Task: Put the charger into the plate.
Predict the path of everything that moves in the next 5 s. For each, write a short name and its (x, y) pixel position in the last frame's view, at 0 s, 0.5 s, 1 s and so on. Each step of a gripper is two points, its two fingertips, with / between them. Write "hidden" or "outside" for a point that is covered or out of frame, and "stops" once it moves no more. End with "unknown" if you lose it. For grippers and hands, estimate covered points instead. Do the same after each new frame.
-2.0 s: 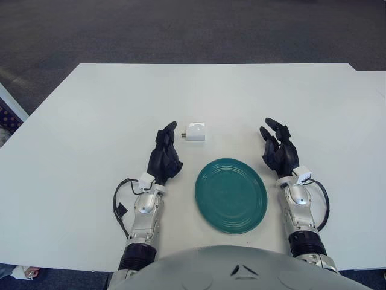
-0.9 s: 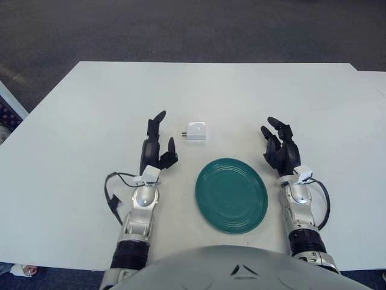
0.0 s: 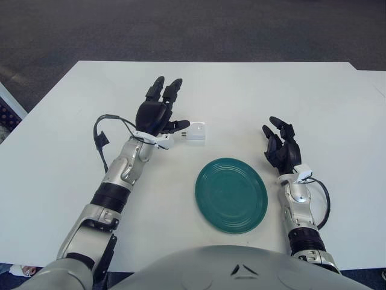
left gripper: (189, 123)/(181, 79) (190, 127)/(191, 89) (190, 134)/(196, 100) (191, 136)/(198, 104) (192, 137)/(198, 109) (193, 139)/(198, 113) (193, 140)/(197, 117) (194, 139)/(197, 116) (197, 136)/(197, 115) (196, 135)/(198, 114) (196, 137)/(201, 116)

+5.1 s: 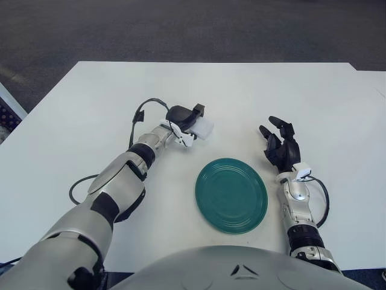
white charger: (201, 127) (201, 129) (208, 124) (215, 119) (221, 139) (228, 160) (228, 171) (226, 177) (225, 179) (227, 180) (232, 178)
left gripper: (196, 137)/(201, 116) (197, 138)/(204, 117) (202, 134)/(212, 110) (207, 129)/(220, 102) (211, 148)/(228, 122) (217, 163)/(237, 142) (217, 172)/(240, 154) (215, 179)/(238, 160) (214, 181)/(239, 162) (216, 182)/(241, 163) (219, 183)/(243, 160)

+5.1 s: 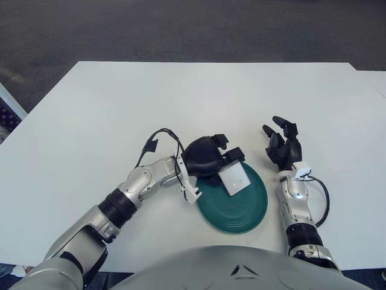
left gripper: (220, 183)/(243, 159) (221, 184)/(247, 152) (222, 184)/(250, 145) (221, 166)/(238, 120) (213, 130)/(211, 92) (194, 122)/(190, 103) (178, 128)/(172, 112) (178, 124)/(175, 104) (178, 124)/(177, 99) (179, 125)/(179, 97) (182, 134)/(183, 98)
right gripper: (273, 134)/(273, 117) (272, 134)/(273, 116) (272, 134)/(273, 114) (271, 134)/(272, 114) (270, 134)/(270, 116) (270, 135)/(269, 118) (269, 137)/(268, 119) (269, 137)/(267, 118) (273, 134)/(276, 112) (280, 131)/(289, 103) (281, 132)/(294, 97)

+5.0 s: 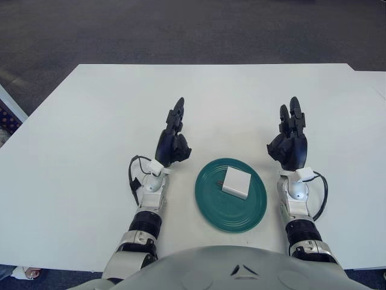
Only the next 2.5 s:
left gripper: (182, 134)/(183, 98) (181, 133)/(181, 100) (181, 133)/(180, 101) (181, 132)/(179, 103) (182, 132)/(179, 107) (179, 128)/(174, 109)
right gripper: (281, 132)/(294, 97) (280, 132)/(290, 97) (279, 131)/(287, 97) (278, 133)/(283, 100) (277, 144)/(280, 115) (279, 147)/(285, 123)

